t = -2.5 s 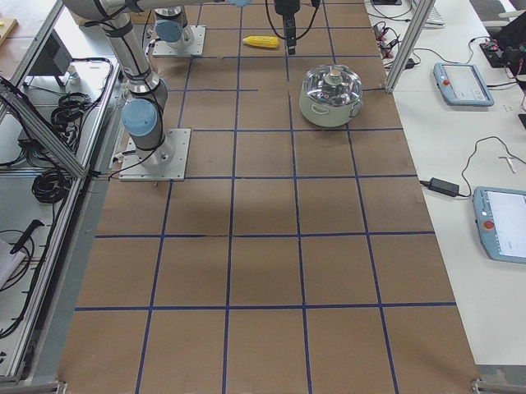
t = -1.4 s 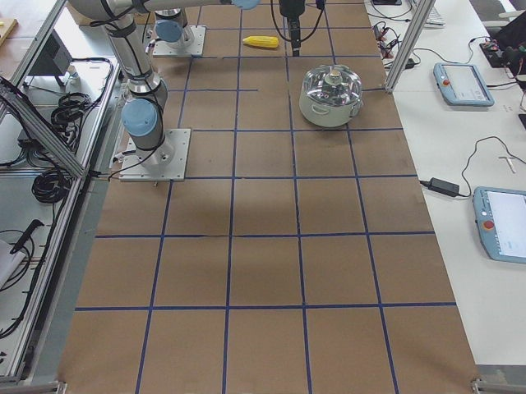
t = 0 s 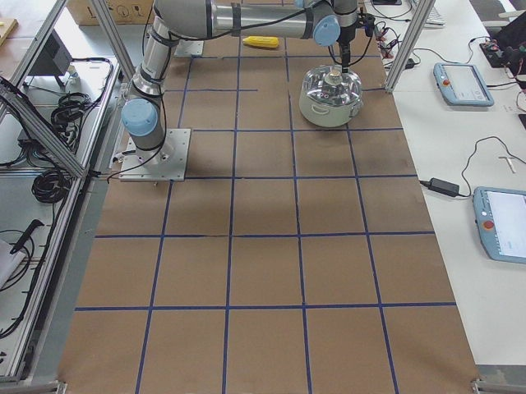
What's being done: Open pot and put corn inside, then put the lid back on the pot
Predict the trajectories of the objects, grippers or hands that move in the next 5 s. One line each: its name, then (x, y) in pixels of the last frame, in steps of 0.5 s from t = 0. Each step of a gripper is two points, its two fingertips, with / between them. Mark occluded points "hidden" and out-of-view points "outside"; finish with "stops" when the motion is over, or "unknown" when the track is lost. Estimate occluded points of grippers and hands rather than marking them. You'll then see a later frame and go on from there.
glass pot lid: (332, 85) (332, 85) (332, 85) (332, 85) (332, 85) (332, 85) (332, 84) (332, 82) (332, 80) (315, 61) (295, 39)
robot's left gripper: outside outside outside outside outside outside outside outside outside outside (277, 0)/(276, 10)
robot's right gripper: (344, 59)/(345, 74) (343, 65)/(344, 79) (344, 67)/(344, 81) (343, 68)/(344, 83) (338, 69)/(339, 84) (335, 70)/(335, 84) (335, 72)/(335, 84) (336, 74)/(336, 82) (336, 70)/(336, 78) (329, 60)/(329, 68) (310, 31)/(310, 39)

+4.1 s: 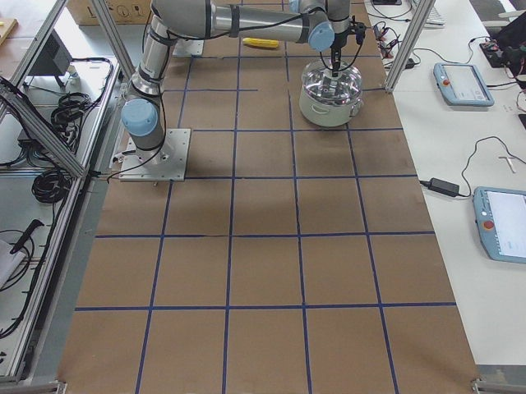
glass pot lid: (332, 80) (312, 58) (291, 36) (279, 28) (276, 39) (272, 49) (270, 55) (270, 56) (272, 61) stops
yellow corn cob: (261, 41) (261, 41) (261, 41) (261, 41) hidden hidden hidden (290, 30) (314, 42) (323, 53) (328, 63)
robot's left gripper: outside outside (276, 5)/(274, 14) (274, 27)/(271, 37) (272, 39)/(269, 48) (271, 42)/(269, 47) (277, 37)/(277, 40) (299, 33)/(299, 37) (323, 43)/(323, 47) (336, 58)/(336, 62) (337, 64)/(338, 67)
robot's right gripper: (335, 69)/(335, 77) (327, 56)/(327, 64) (305, 25)/(305, 33) (278, 15)/(277, 23) (270, 33)/(270, 41) (270, 42)/(270, 50) (274, 43)/(273, 51) (274, 44)/(273, 52) (274, 48)/(274, 56) stops

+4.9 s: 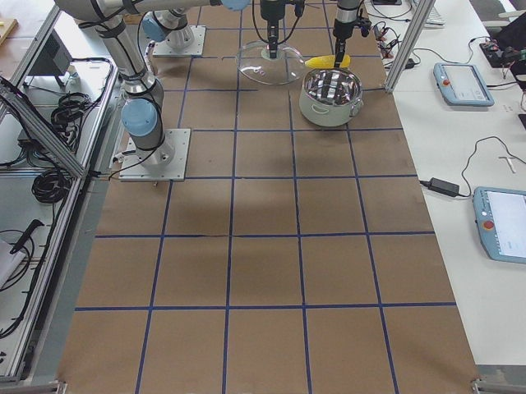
glass pot lid: (271, 62) (271, 62) (271, 62) (273, 63) (284, 64) (295, 66) (309, 70) (326, 78) (329, 80) (333, 82) (335, 84)
yellow corn cob: (328, 62) (329, 75) (331, 88) (332, 99) stops
robot's left gripper: (337, 63)/(337, 67) (342, 67)/(342, 71) (341, 70)/(341, 75) (342, 62)/(342, 73) (335, 46)/(336, 58) (326, 18)/(327, 29) outside/(305, 4) outside stops
robot's right gripper: (274, 50)/(273, 59) (274, 50)/(273, 59) (273, 50)/(273, 58) (273, 49)/(273, 58) (277, 49)/(277, 57) (290, 53)/(290, 61) (311, 56)/(312, 65) (327, 67)/(329, 75) (335, 73)/(337, 81) stops

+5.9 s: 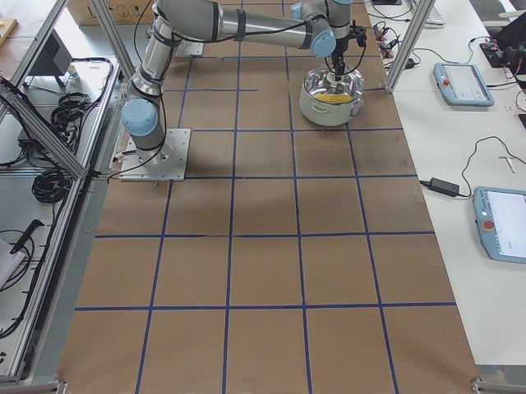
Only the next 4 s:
robot's right gripper: (336, 73)/(338, 81) (336, 75)/(338, 82) (335, 75)/(337, 83) (335, 74)/(337, 82) (338, 67)/(342, 81) (342, 51)/(347, 66) (323, 39)/(327, 54) (289, 44)/(290, 59) (277, 42)/(277, 59)

